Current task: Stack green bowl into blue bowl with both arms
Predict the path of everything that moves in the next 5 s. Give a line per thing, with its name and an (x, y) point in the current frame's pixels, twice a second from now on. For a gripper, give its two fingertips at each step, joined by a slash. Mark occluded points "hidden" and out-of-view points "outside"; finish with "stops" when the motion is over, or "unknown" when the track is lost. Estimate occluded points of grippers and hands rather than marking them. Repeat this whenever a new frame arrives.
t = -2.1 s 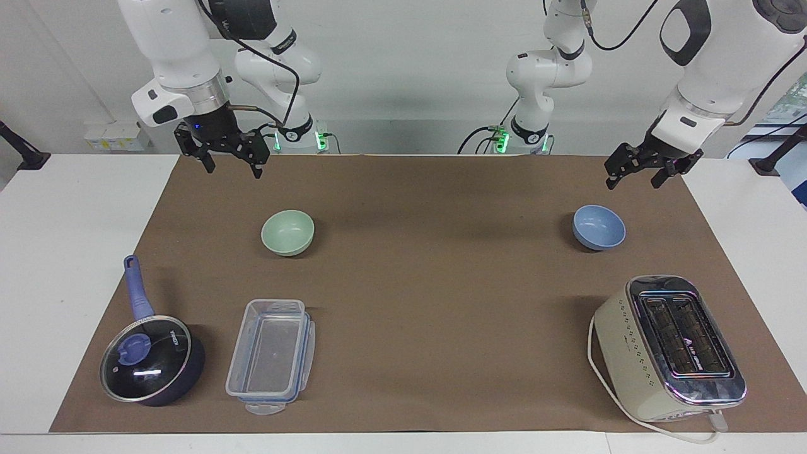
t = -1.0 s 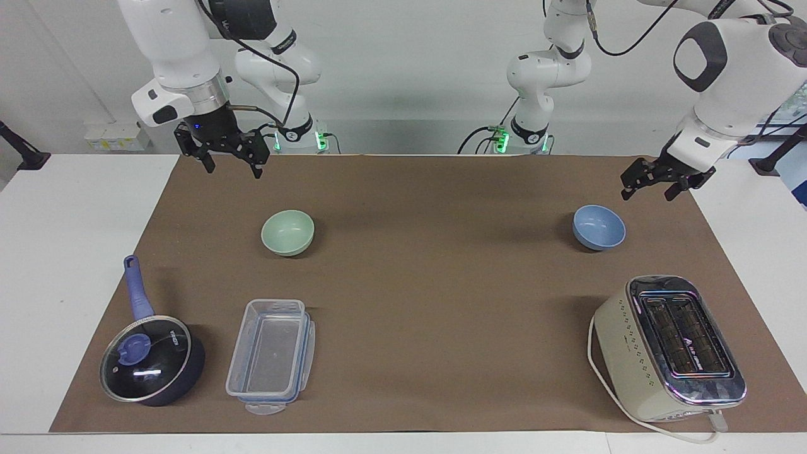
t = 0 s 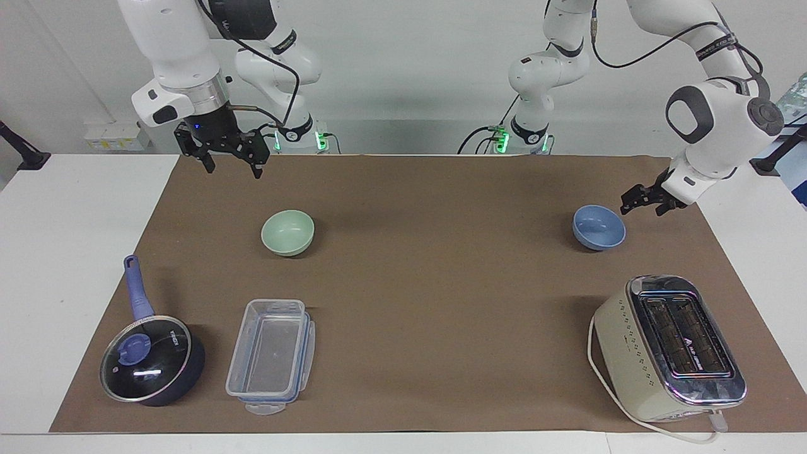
blue bowl: (599, 228) (599, 228) (599, 228) (590, 221) (597, 217) (605, 209) (584, 205) (535, 209) (478, 211) (443, 214) (434, 214)
robot's left gripper: (627, 211)/(660, 212) (616, 218)/(647, 218) (601, 222)/(627, 222) (607, 223)/(610, 223) (617, 219)/(619, 219) (630, 209)/(632, 209) (610, 210)/(613, 210) (556, 213)/(559, 213) (497, 218)/(500, 218) (455, 216)/(456, 216) (447, 217)/(467, 219)

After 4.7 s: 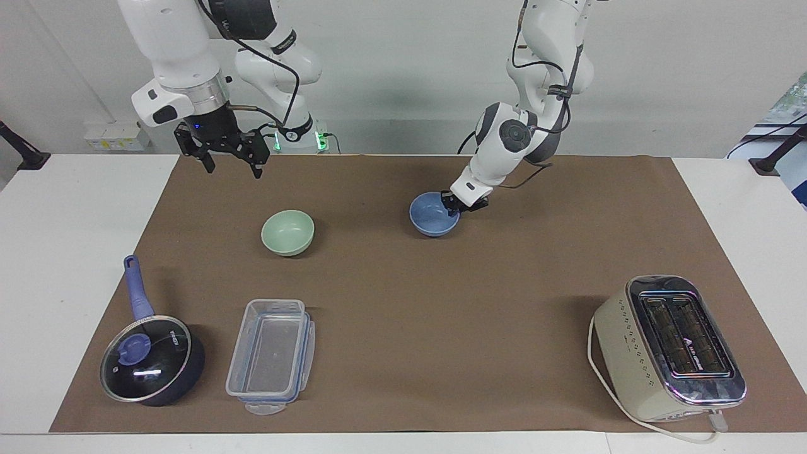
robot's left gripper: (450, 216)/(455, 216) (454, 218)/(482, 219) (513, 228)/(545, 226) (564, 218)/(600, 216) (601, 202)/(641, 199) (623, 182)/(665, 179) stops
robot's right gripper: (213, 169)/(257, 174) (213, 169)/(257, 174) (213, 169)/(257, 174) (213, 169)/(257, 174) (213, 169)/(257, 174) (213, 169)/(257, 174) (213, 169)/(257, 174) (213, 169)/(257, 174) (213, 169)/(256, 174) (217, 188)/(258, 193) (240, 216)/(276, 219)

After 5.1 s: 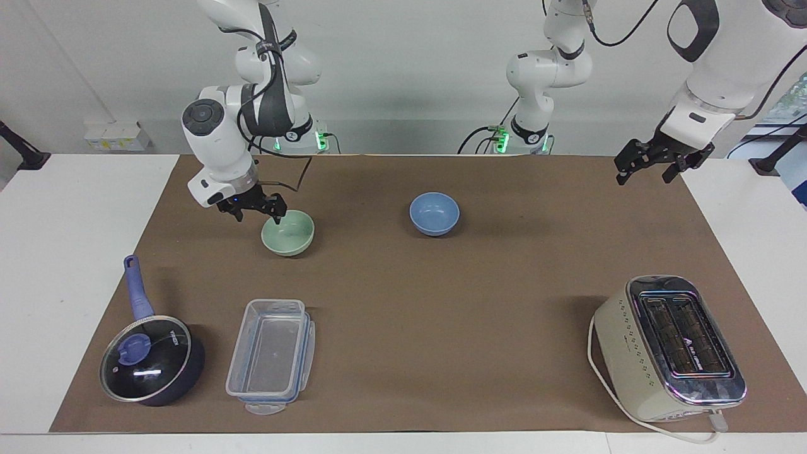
green bowl: (288, 233) (288, 233) (288, 233) (289, 234) (301, 228) (342, 214) (389, 207) (418, 204) (433, 198) (435, 203) (434, 210)
robot's right gripper: (241, 219)/(277, 222) (240, 226)/(273, 228) (245, 235)/(277, 236) (262, 237)/(274, 238) (270, 233)/(272, 233) (313, 218)/(315, 218) (367, 208)/(369, 208) (396, 210)/(398, 210) (409, 204)/(411, 203) (411, 208)/(412, 208) (408, 210)/(416, 209)

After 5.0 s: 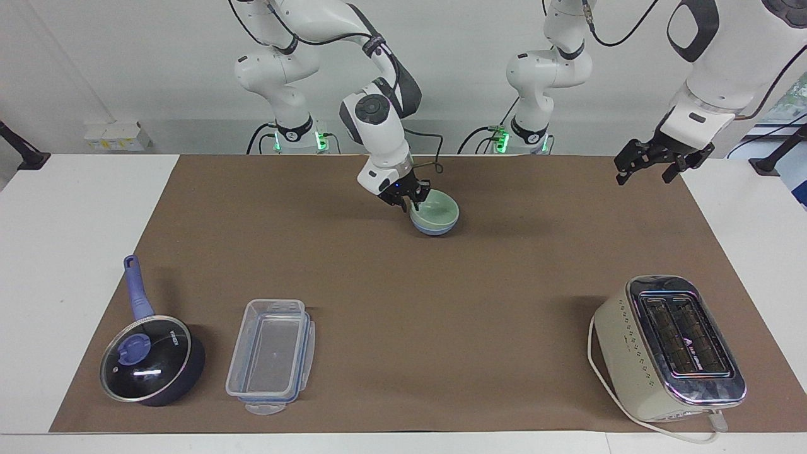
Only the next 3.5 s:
robot's right gripper: (407, 210)/(417, 209) (402, 210)/(424, 207) (383, 206)/(415, 203) (315, 201)/(350, 202) (240, 174)/(278, 180) (218, 154)/(261, 162) (208, 151)/(253, 159) (211, 152)/(255, 159)

